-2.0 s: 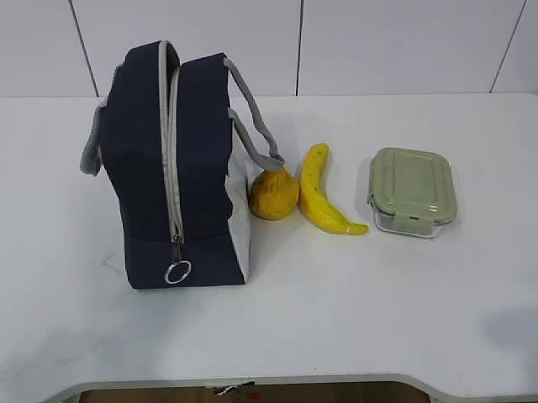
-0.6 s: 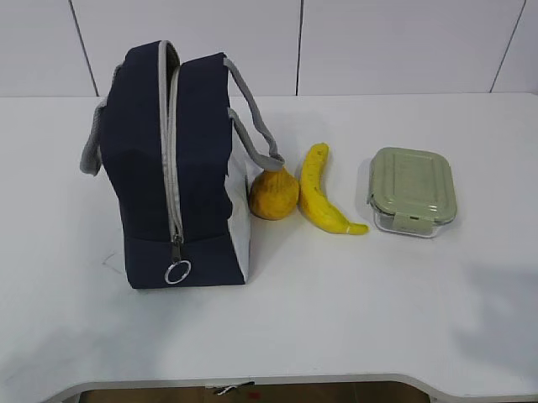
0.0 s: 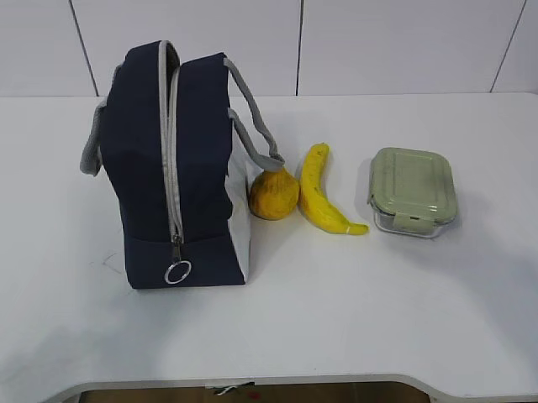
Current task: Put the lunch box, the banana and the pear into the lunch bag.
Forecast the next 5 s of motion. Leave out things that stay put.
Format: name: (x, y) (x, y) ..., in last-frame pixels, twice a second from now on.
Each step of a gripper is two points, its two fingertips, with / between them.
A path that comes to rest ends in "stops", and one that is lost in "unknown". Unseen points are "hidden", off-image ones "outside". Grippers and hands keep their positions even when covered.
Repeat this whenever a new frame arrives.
robot's right gripper: outside outside (518, 148)/outside (506, 114)/outside (498, 113)/(520, 134) (485, 126)/(499, 145) (473, 146)/(490, 172) (457, 159)/(472, 185) (449, 173)/(464, 198) (434, 172)/(447, 196) (424, 176)/(437, 199)

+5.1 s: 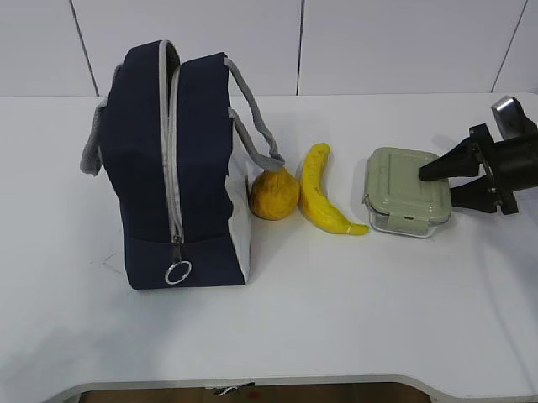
glass lunch box with green lid: (408, 191) (407, 191) (408, 191) (415, 170) (406, 114) (341, 66) (278, 48) (242, 49) (239, 74) (236, 99) (223, 114)
robot's left gripper: outside outside outside outside outside outside (35, 91)/(58, 77) (93, 89)/(111, 74) (111, 117)/(121, 109) (116, 114)/(117, 114) (114, 102)/(115, 102)
robot's right gripper: (423, 176)/(436, 199) (424, 178)/(434, 196) (424, 179)/(434, 195) (431, 161)/(442, 178) (441, 96)/(452, 117) (353, 50)/(365, 72) (289, 2)/(302, 28) (252, 8)/(268, 34) outside/(252, 15) (227, 18)/(245, 41) (256, 100)/(277, 111)

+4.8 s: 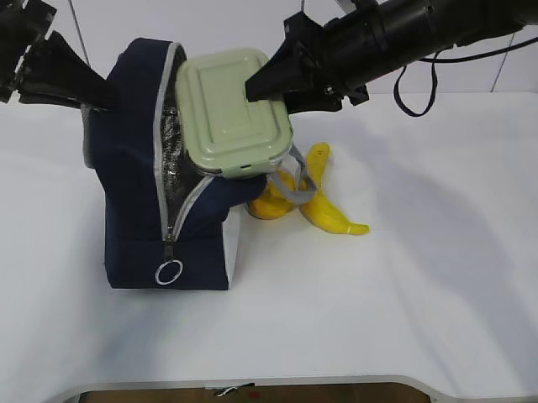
navy lunch bag: (168, 171) (164, 169) (161, 169) (162, 173) (163, 175) (163, 175) (161, 175) (160, 175) (157, 177) (154, 179) (153, 180)
glass lunch box with green lid: (235, 114) (206, 114) (184, 122) (182, 156) (181, 171) (179, 175) (175, 191) (175, 192) (169, 194) (165, 195) (164, 196)
yellow banana: (322, 197) (322, 197) (324, 197) (333, 194) (337, 192) stops
robot's left gripper: (114, 104)/(115, 104) (139, 101)/(140, 100) (147, 97)/(148, 96) (152, 109)/(153, 109) (155, 117)/(155, 116) (154, 117)/(155, 117) (153, 119)/(154, 119) (153, 120)/(154, 119) (147, 129)/(148, 129) (143, 138)/(144, 137) (143, 139)/(143, 139)
robot's right gripper: (245, 89)/(264, 101) (227, 94)/(248, 109) (186, 105)/(207, 122) (189, 159)/(208, 174) (186, 159)/(208, 176) (184, 160)/(205, 177) (191, 124)/(212, 136) (254, 74)/(280, 73) (334, 108)/(361, 96) (327, 148)/(353, 138) (313, 170)/(341, 159)

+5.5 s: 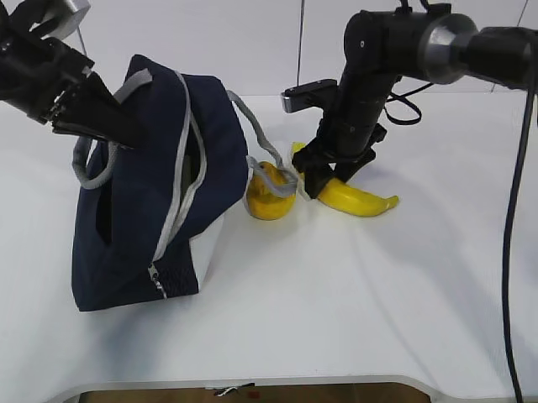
navy lunch bag: (152, 181) (149, 182) (149, 181) (151, 179) (157, 171) (159, 166) (158, 164) (148, 165) (122, 169) (105, 172) (104, 172)
glass lunch box with green lid: (162, 196) (159, 198) (160, 197) (162, 196) (174, 197) (174, 195) (174, 194) (165, 195) (140, 198) (124, 200) (123, 200)
yellow banana: (336, 189) (339, 183) (288, 125) (226, 58) (197, 120) (195, 152) (170, 182) (141, 199) (111, 192) (92, 188) (91, 189)
robot's left gripper: (141, 141)/(142, 141) (140, 143)/(141, 142) (131, 150)/(132, 150) (136, 134)/(137, 134) (131, 94)/(132, 93) (128, 80)/(129, 79) (128, 79)/(129, 79) (120, 90)/(120, 90) (47, 105)/(49, 104) (24, 118)/(25, 117) (23, 118)/(24, 117)
robot's right gripper: (311, 193)/(337, 182) (320, 194)/(334, 187) (292, 118)/(308, 115) (202, 33)/(219, 43) (173, 103)/(191, 109) (172, 135)/(189, 139) (145, 146)/(184, 152) (176, 90)/(219, 87) (251, 73)/(292, 58) (269, 153)/(305, 134) (271, 180)/(304, 160)

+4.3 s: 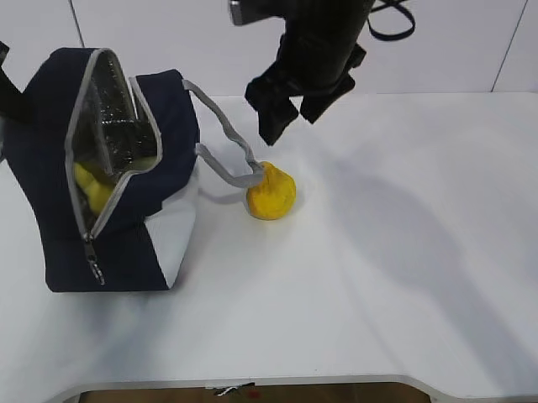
yellow pear: (271, 193) (271, 193) (271, 193) (271, 193) (271, 193) (272, 194) (282, 176) (275, 129) (224, 105) (156, 104) (110, 130)
robot's left gripper: (28, 115)/(29, 115) (23, 117)/(24, 117) (23, 117)/(24, 117) (21, 118)/(23, 118) (21, 118)/(22, 118) (21, 118)/(22, 118) (20, 118)/(22, 118) (23, 117)/(24, 117) (45, 107)/(46, 107) (53, 104)/(54, 103) (54, 104)/(55, 104)
robot's right gripper: (266, 137)/(303, 119) (277, 171)/(310, 150) (265, 183)/(297, 163) (255, 184)/(286, 164) (249, 184)/(279, 163) (255, 181)/(272, 169) (267, 172)/(281, 161) (281, 95)/(298, 83) (197, 66)/(218, 63) (135, 44)/(157, 48) (123, 80)/(143, 86)

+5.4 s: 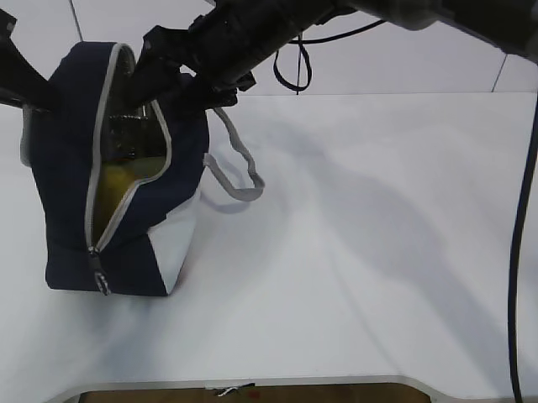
navy lunch bag: (116, 170) (114, 170) (113, 170) (114, 170) (126, 166) (165, 159) (221, 156) (244, 161) stops
glass lunch box with green lid: (130, 199) (127, 200) (127, 200) (128, 199) (140, 197) (179, 191) (234, 185) (253, 186) stops
yellow pear: (112, 190) (103, 205) (103, 206) (103, 206) (111, 206) (123, 206) hidden hidden hidden hidden hidden
robot's left gripper: (54, 103)/(55, 103) (54, 104)/(55, 104) (54, 105)/(55, 105) (54, 105)/(55, 105) (55, 106)/(56, 106) (116, 82)/(117, 81) (183, 92)/(184, 91) (177, 100)/(191, 87) (128, 103)/(140, 89) (44, 121)/(63, 118) (21, 98)/(40, 95)
robot's right gripper: (128, 100)/(171, 109) (142, 51)/(184, 57) (180, 98)/(219, 96) (176, 120)/(208, 120) (195, 128)/(197, 128) (265, 73)/(266, 73) (313, 88)/(315, 87) (302, 92)/(328, 79) (281, 41)/(316, 33) (294, 33)/(331, 27) (343, 91)/(379, 72)

